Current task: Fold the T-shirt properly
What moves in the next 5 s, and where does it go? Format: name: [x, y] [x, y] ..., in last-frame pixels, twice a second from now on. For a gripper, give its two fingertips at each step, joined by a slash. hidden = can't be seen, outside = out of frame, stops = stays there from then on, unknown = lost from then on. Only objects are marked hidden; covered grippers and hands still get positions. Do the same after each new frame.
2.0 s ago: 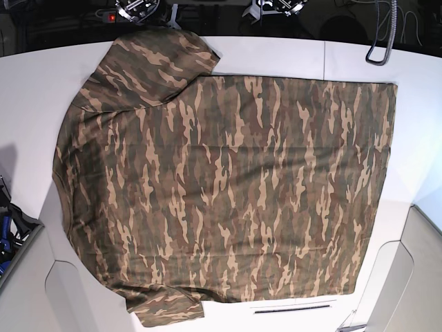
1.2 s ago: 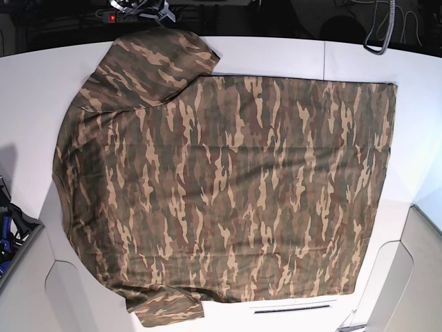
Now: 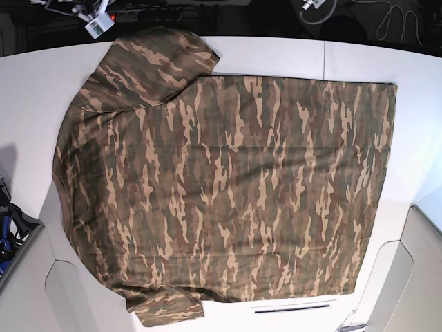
camouflage T-shirt: [214, 178] [214, 178] [214, 178] [214, 178] [214, 178] [214, 178] [214, 178] [213, 183] [213, 210] [212, 229] [213, 233]
robot's left gripper: outside [362, 22]/[351, 17] [388, 58]/[369, 51] [399, 82]/[375, 75] [417, 100]/[397, 100] [396, 93]/[378, 92] [374, 96]/[373, 95] [382, 126]/[381, 125] [393, 167]/[392, 167] [398, 180]/[397, 180] [385, 199]/[383, 199]
robot's right gripper: outside [91, 55]/[89, 55] [98, 79]/[84, 81] [125, 68]/[113, 69] [126, 67]/[114, 68] [134, 65]/[122, 65] [130, 61]/[130, 61] [126, 86]/[126, 86] [112, 150]/[112, 150] [100, 202]/[99, 202] [99, 219]/[99, 219]

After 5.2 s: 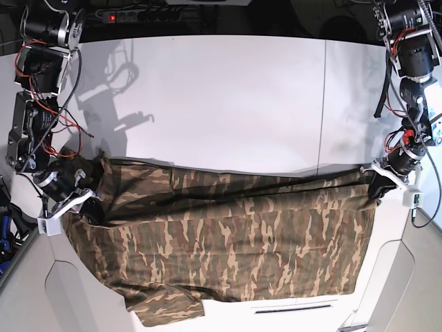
camouflage T-shirt: [213, 235] [213, 236] [213, 236] [213, 236] [213, 236] [212, 236] [210, 234] [197, 200] [196, 170] [194, 154] [193, 141]
robot's left gripper: [373, 201]/[372, 201] [383, 209]/[369, 211] [395, 194]/[383, 198] [389, 177]/[374, 183] [376, 179]/[360, 186] [361, 187]/[360, 188] [362, 193]/[361, 193] [360, 155]/[358, 155] [365, 118]/[363, 117] [362, 87]/[360, 86] [360, 82]/[358, 81]
robot's right gripper: [97, 222]/[97, 222] [101, 222]/[84, 218] [64, 220]/[50, 212] [49, 188]/[37, 178] [79, 188]/[67, 178] [95, 192]/[94, 191] [86, 194]/[85, 193] [72, 146]/[71, 146] [72, 109]/[71, 109] [74, 83]/[73, 83] [64, 77]/[63, 77]

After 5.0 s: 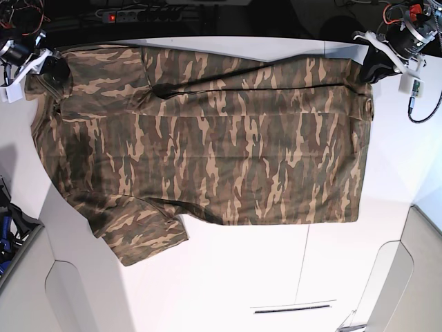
camouflage T-shirt: [193, 141] [193, 141] [193, 140] [193, 140] [193, 140] [193, 140] [193, 140] [193, 140] [194, 140] [195, 139] [193, 124]
robot's left gripper: [360, 82]/[358, 81] [396, 94]/[384, 91] [420, 135]/[402, 131] [399, 165]/[379, 163] [380, 197]/[363, 200] [362, 203]/[344, 209] [361, 203]/[344, 210] [355, 203]/[348, 205] [347, 213]/[346, 213] [356, 217]/[355, 217] [363, 194]/[362, 194]
robot's right gripper: [64, 77]/[63, 77] [29, 100]/[21, 98] outside [31, 209]/[16, 204] [48, 200]/[35, 192] [55, 195]/[42, 187] [84, 204]/[70, 197] [96, 204]/[89, 201] [98, 203]/[97, 203] [97, 212]/[96, 212] [70, 183]/[69, 183]

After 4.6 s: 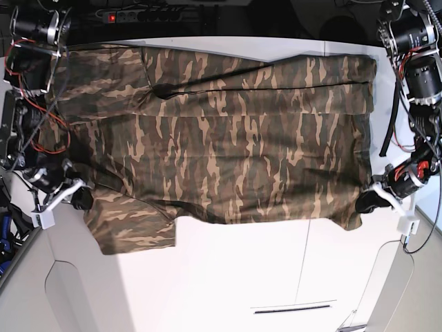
camouflage T-shirt: [195, 139] [192, 120] [185, 108] [184, 106] [183, 103] [183, 102] [183, 102] [183, 100] [187, 94] stops
robot's left gripper: [358, 212]/[357, 212] [364, 189]/[363, 189] [367, 157]/[366, 156] [358, 139]/[357, 139] [357, 139]/[356, 138] [357, 136]/[356, 135] [357, 135]/[356, 135] [357, 135]/[356, 134] [351, 129]/[350, 128] [356, 121]/[351, 118] [385, 138]/[370, 131]
robot's right gripper: [90, 207]/[89, 207] [69, 178]/[68, 178] [55, 151]/[54, 151] [64, 130]/[47, 130] [58, 174]/[40, 172] [89, 176]/[73, 172] [111, 174]/[110, 173] [77, 183]/[76, 183] [34, 137]/[33, 137] [48, 106]/[48, 106] [37, 117]/[25, 114]

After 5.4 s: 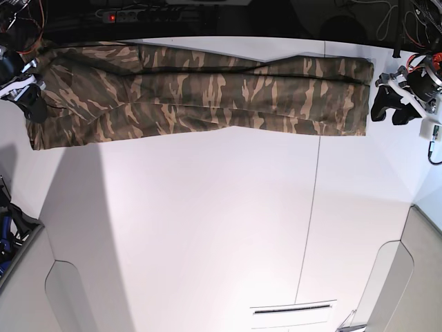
camouflage T-shirt: [188, 92] [188, 92] [188, 92] [186, 92] [185, 92] [194, 100] [203, 108] [164, 100] [170, 99] stops
robot's left gripper: [393, 126]/[372, 121] [374, 113]/[352, 108] [374, 107]/[352, 102] [350, 103]/[329, 96] [326, 101]/[324, 100] [356, 137]/[354, 136] [347, 158]/[344, 155] [259, 129]/[253, 122] [207, 133]/[185, 107] [194, 133]/[172, 109] [200, 133]/[177, 110]
robot's right gripper: [41, 120]/[41, 120] [72, 109]/[72, 109] [77, 109]/[77, 109] [77, 108]/[77, 108] [73, 117]/[73, 117] [36, 120]/[36, 120] [32, 121]/[32, 121] [32, 120]/[31, 120] [35, 113]/[28, 109] [61, 102]/[52, 94] [101, 102]/[91, 97]

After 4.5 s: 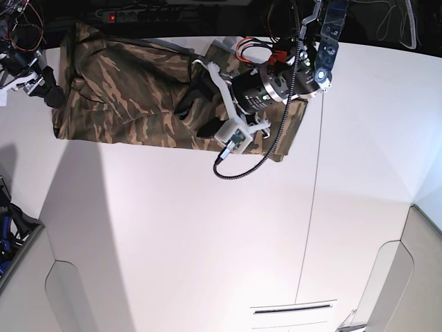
camouflage T-shirt: [173, 98] [171, 98] [168, 97] [115, 123] [80, 148] [110, 149] [141, 148] [148, 143] [144, 147] stops
robot's left gripper: [194, 133]/[172, 109] [200, 133]/[177, 110] [251, 159]/[225, 142] [277, 149]/[251, 138] [191, 108]/[167, 89] [179, 108]/[157, 93] [179, 112]/[157, 97] [182, 104]/[160, 88] [180, 115]/[167, 105] [210, 128]/[200, 121] [240, 140]/[231, 134]
robot's right gripper: [61, 102]/[52, 94] [101, 102]/[91, 97] [97, 101]/[96, 101] [14, 135]/[12, 134] [9, 180]/[7, 179] [88, 184]/[86, 185] [176, 146]/[157, 162] [204, 124]/[186, 144] [163, 201]/[151, 209] [126, 219]/[125, 220] [191, 181]/[190, 182]

